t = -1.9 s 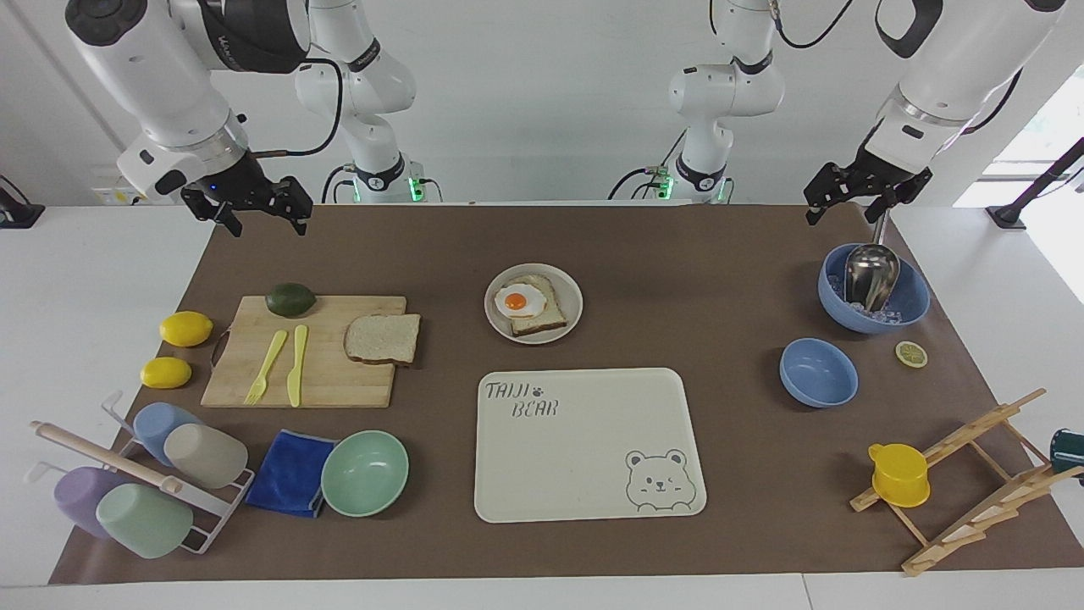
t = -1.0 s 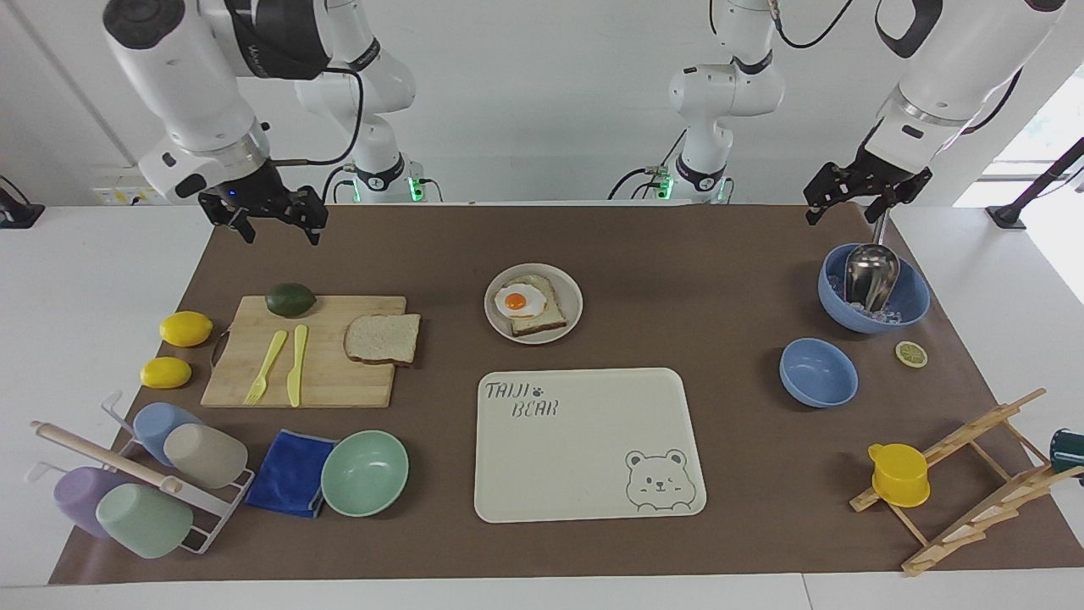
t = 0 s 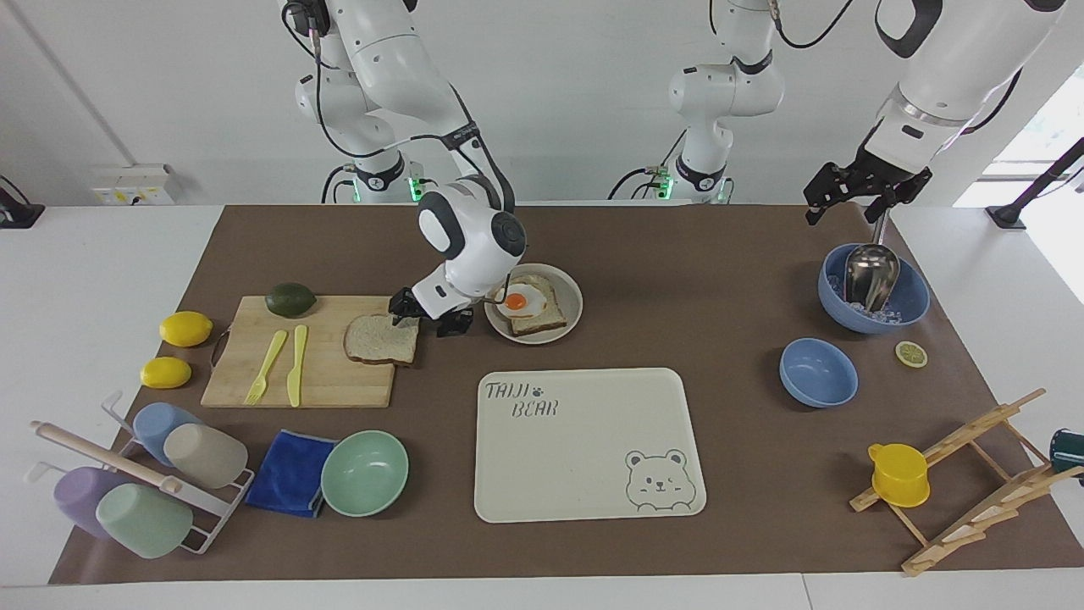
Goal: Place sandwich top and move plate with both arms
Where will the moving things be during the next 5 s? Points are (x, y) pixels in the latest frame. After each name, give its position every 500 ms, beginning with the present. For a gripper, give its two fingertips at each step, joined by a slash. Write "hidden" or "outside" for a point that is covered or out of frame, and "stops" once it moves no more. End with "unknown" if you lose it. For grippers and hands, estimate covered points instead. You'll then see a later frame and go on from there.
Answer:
plain bread slice: (383, 339) (381, 339) (371, 339) (410, 261) (473, 253) (488, 291) (509, 290) (513, 295) (519, 295) stops
robot's right gripper: (396, 323)/(436, 334) (380, 329)/(417, 340) (386, 330)/(393, 333) (417, 252)/(422, 253) (481, 226)/(486, 227) (492, 276)/(496, 277) (511, 275)/(515, 276) (517, 282)/(521, 282) (519, 279)/(540, 280) (528, 270)/(564, 272) (424, 283)/(479, 288)

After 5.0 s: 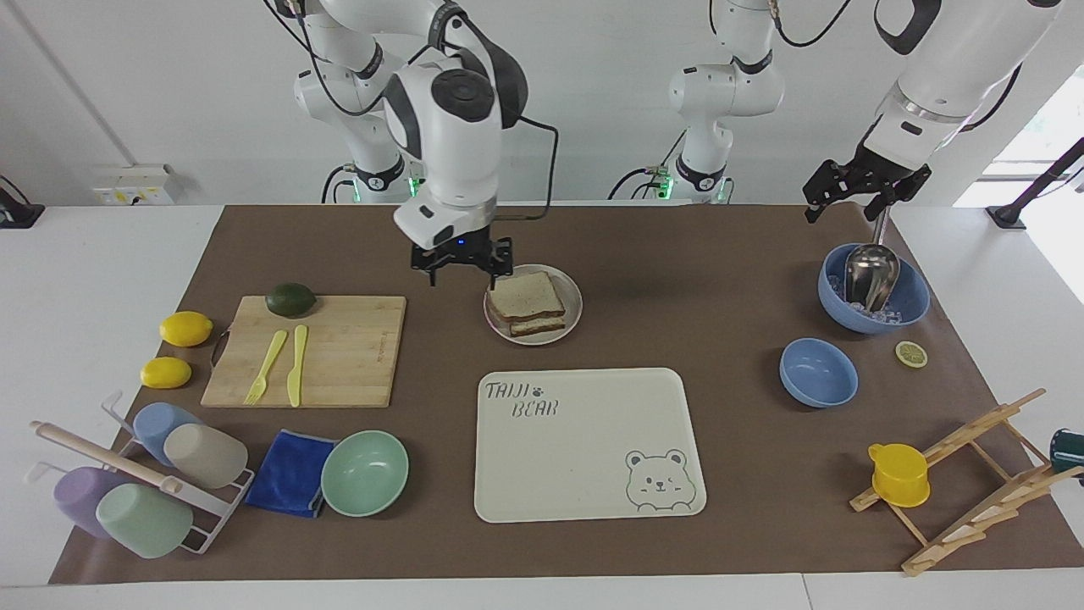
robot's left gripper: (814, 218)/(868, 216) (744, 243)/(795, 241) (646, 275)/(692, 275) (600, 298)/(643, 300) (576, 289)/(616, 294) (568, 302)/(601, 306) (569, 305)/(597, 308) (571, 305)/(582, 306) (573, 305)/(575, 305) (573, 304)/(575, 304) (586, 305)/(588, 305)
robot's right gripper: (436, 282)/(490, 286) (318, 237)/(376, 243) (242, 227)/(302, 230) (244, 236)/(305, 237) (219, 233)/(280, 234) stops

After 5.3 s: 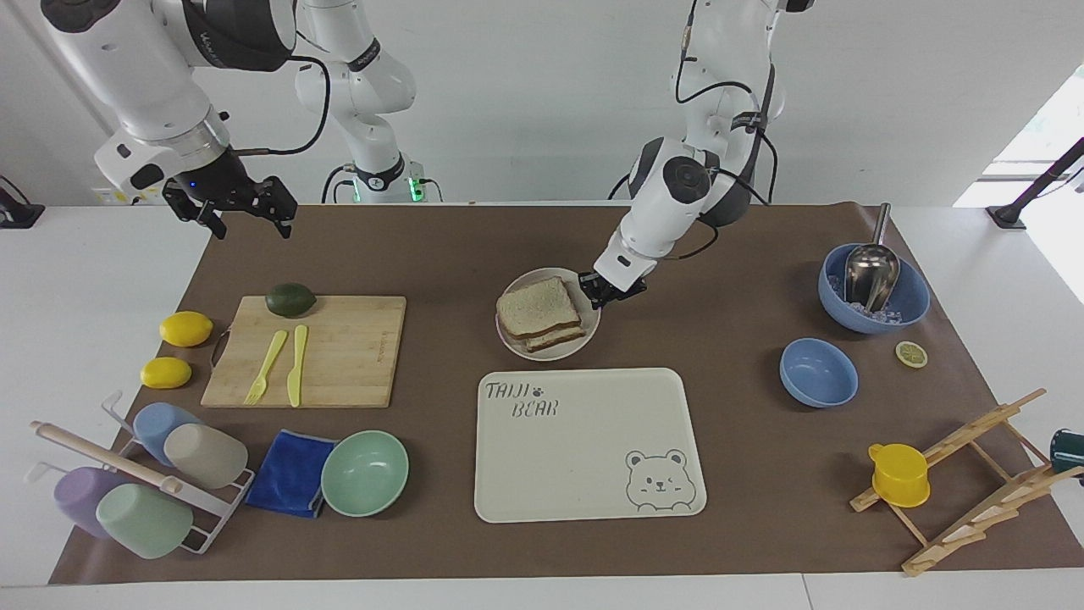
plain bread slice: (537, 308) (555, 327) (570, 376) (574, 411) (574, 422) stops
round white plate: (547, 313) (565, 330) (581, 380) (584, 414) (584, 425) (583, 432) stops
bread slice with egg: (547, 319) (565, 337) (580, 386) (583, 420) (582, 430) stops
robot's left gripper: (597, 308)/(599, 308) (627, 330)/(629, 330) (629, 367)/(631, 367) (633, 398)/(635, 398) (633, 408)/(635, 408) (630, 414)/(632, 414) (621, 413)/(645, 409) (634, 404)/(677, 397) (727, 356)/(775, 347) (799, 299)/(853, 297) (813, 236)/(869, 235)

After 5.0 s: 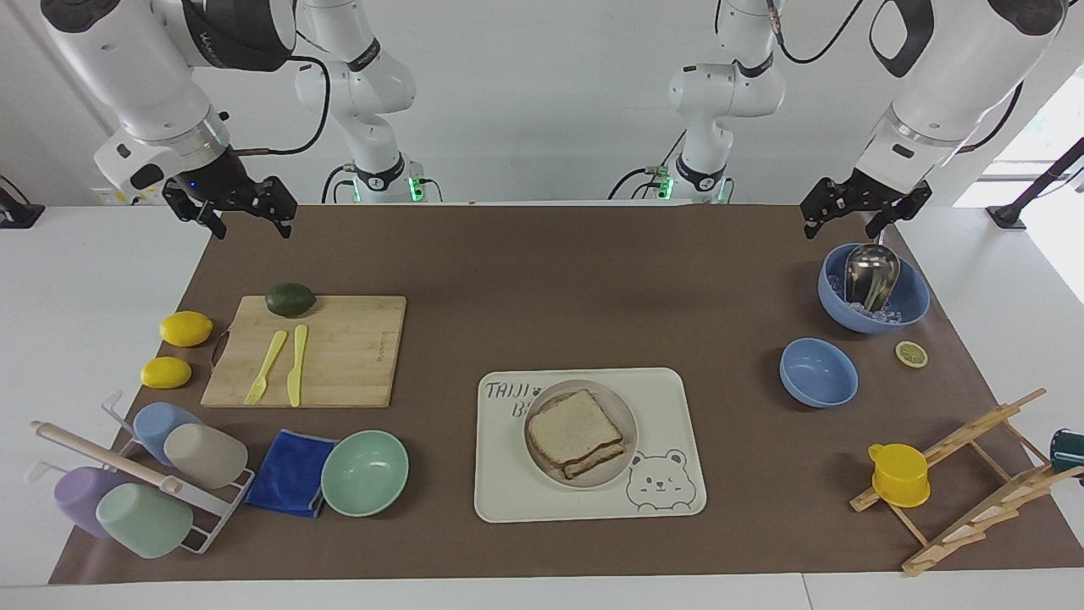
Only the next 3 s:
robot's left gripper: (812, 234)/(869, 234) (805, 232)/(861, 232) (797, 238)/(854, 239) (797, 238)/(854, 238) (792, 219)/(847, 218) stops

